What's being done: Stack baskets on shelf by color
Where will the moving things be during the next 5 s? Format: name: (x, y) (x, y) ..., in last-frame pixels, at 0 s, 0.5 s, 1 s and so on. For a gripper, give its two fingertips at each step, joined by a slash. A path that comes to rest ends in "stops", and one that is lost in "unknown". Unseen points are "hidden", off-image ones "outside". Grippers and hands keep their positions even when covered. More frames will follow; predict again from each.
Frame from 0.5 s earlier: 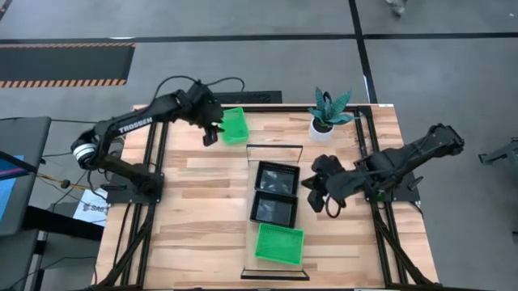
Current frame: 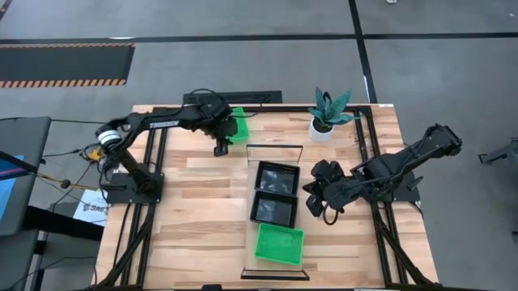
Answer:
green plastic basket: (233, 125) (230, 144) (226, 162) (223, 181) (234, 215) (246, 240) (256, 239) (267, 240) (274, 240) (281, 239) (283, 242)
robot's left gripper: (232, 137)/(233, 143) (223, 143)/(223, 143) (212, 152)/(212, 152) (205, 198)/(205, 198) (221, 222)/(221, 222) (224, 238)/(224, 238) (234, 239)/(234, 239) (242, 230)/(242, 230) (259, 219)/(259, 219) (263, 220)/(263, 220) (263, 225)/(263, 225)
robot's right gripper: (302, 189)/(303, 188) (302, 189)/(303, 189) (304, 196)/(304, 195) (286, 199)/(285, 189) (277, 205)/(272, 188) (297, 230)/(287, 217) (293, 244)/(283, 235) (331, 231)/(323, 216) (346, 237)/(341, 224) (346, 243)/(341, 231) (346, 243)/(341, 231)

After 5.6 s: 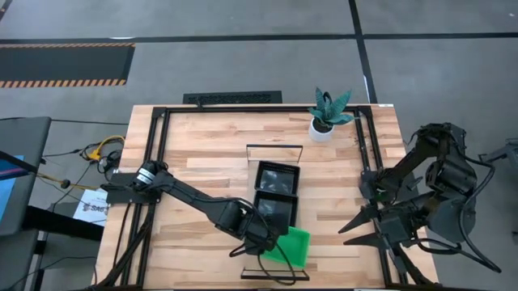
robot's left gripper: (273, 223)/(266, 223) (274, 206)/(271, 213) (211, 179)/(211, 180) (170, 180)/(170, 181) (178, 200)/(178, 200) (193, 203)/(192, 203) stops
robot's right gripper: (348, 245)/(342, 233) (343, 240)/(338, 228) (351, 184)/(349, 175) (367, 143)/(365, 138) (356, 175)/(352, 170) (336, 198)/(333, 192) stops

